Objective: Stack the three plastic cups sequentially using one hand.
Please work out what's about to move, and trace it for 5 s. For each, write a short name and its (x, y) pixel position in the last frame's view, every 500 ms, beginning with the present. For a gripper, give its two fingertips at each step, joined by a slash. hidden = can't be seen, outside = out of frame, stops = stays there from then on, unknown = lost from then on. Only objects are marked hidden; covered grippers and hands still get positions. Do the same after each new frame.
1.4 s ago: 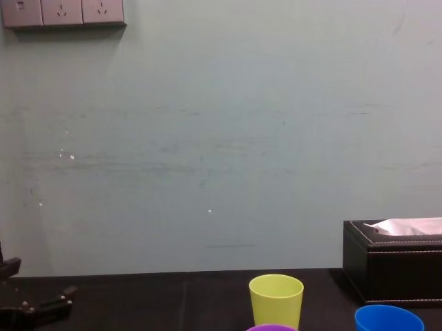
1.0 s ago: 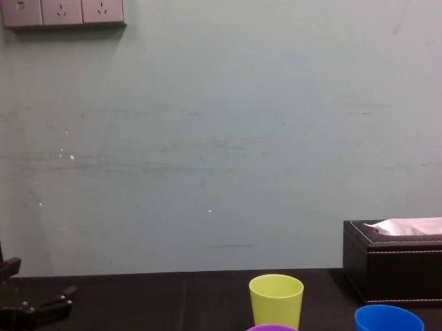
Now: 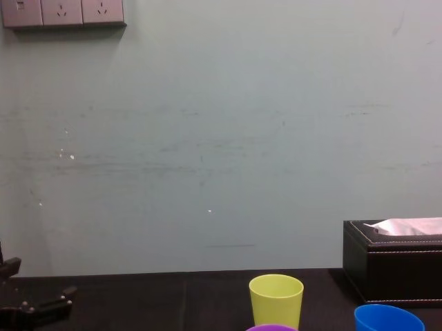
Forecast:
blue plastic cup: (385, 330) (383, 315) (375, 287) (353, 256) (322, 243) (299, 241) (288, 246) (283, 249) (278, 253) (277, 257) (277, 278)
right gripper: outside outside (350, 294)/(378, 274) (327, 261)/(355, 245) (297, 247)/(323, 234) (275, 245)/(299, 233) (264, 250)/(287, 238) (260, 254)/(282, 242) (255, 258)/(277, 245) (254, 262)/(275, 249) (252, 264)/(285, 248)

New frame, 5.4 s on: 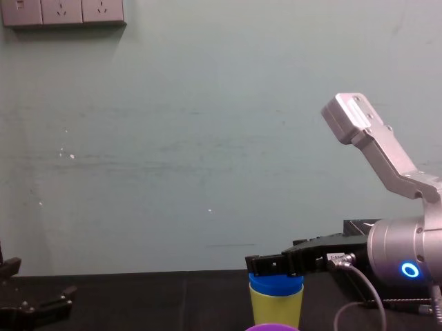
right gripper: (249, 265)/(296, 246) (263, 269)/(311, 249) (302, 280)/(354, 258) (346, 308)/(401, 298) (376, 330)/(433, 330) outside outside outside outside outside outside

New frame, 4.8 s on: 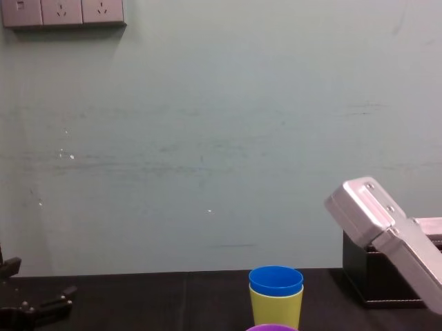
purple plastic cup: (272, 330) (272, 330) (272, 330) (272, 330) (273, 330) (281, 319) (274, 270) (271, 248) (269, 236) (267, 232) (268, 239)
right gripper: outside outside outside outside outside (251, 330)/(280, 309) (244, 281)/(270, 263) (242, 258)/(266, 243) (241, 245)/(263, 232) (240, 240)/(260, 229) (242, 247)/(261, 236)

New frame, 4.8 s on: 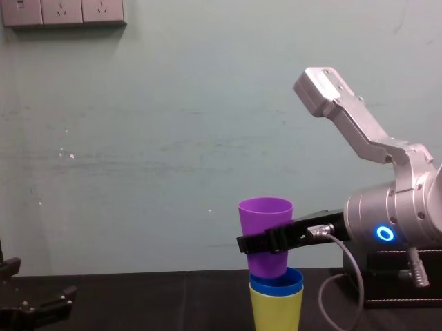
purple plastic cup: (267, 237) (270, 243) (274, 272) (276, 293) stops
right gripper: (240, 245)/(259, 233) (244, 251)/(263, 239) (242, 255)/(269, 242) (241, 257)/(273, 243) (248, 247)/(290, 230) (275, 221)/(327, 202) (318, 268)/(376, 249) (337, 291)/(396, 271) stops

